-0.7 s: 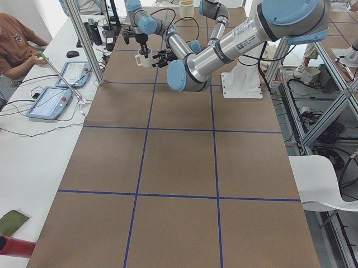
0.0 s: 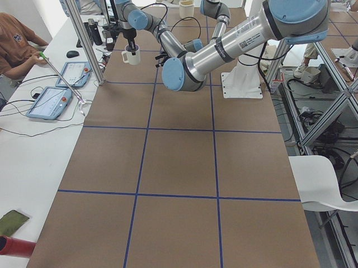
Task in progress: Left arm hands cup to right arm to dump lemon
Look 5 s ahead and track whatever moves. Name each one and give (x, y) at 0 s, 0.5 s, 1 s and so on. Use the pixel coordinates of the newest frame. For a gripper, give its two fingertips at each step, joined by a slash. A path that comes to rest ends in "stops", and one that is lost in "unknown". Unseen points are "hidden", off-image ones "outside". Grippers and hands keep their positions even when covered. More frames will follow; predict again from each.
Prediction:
white mug: (132, 55) (142, 84) (151, 112) (160, 135) (165, 143) (169, 151) (169, 153) stops
robot's left gripper: (133, 56)/(133, 56) (135, 78)/(135, 77) (147, 112)/(148, 111) (160, 141)/(160, 140) (166, 152)/(166, 152) (167, 154)/(167, 154) (166, 155)/(167, 150) (157, 157)/(159, 141) (145, 169)/(150, 152) (137, 184)/(143, 165) (137, 187)/(143, 168)
robot's right gripper: (155, 66)/(155, 59) (150, 60)/(149, 54) (146, 47)/(145, 41) (154, 29)/(152, 25) (158, 25)/(156, 21) (159, 24)/(157, 20) (160, 23)/(158, 19) (163, 18)/(162, 14) (171, 11)/(169, 5) (181, 9)/(179, 4) (186, 9)/(184, 5)

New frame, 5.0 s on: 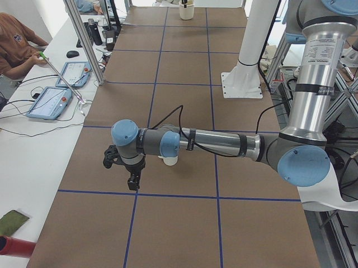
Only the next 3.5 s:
robot's left gripper: (138, 187)/(143, 168) (137, 182)/(140, 163) (141, 184)/(143, 165) (156, 186)/(158, 166) stops

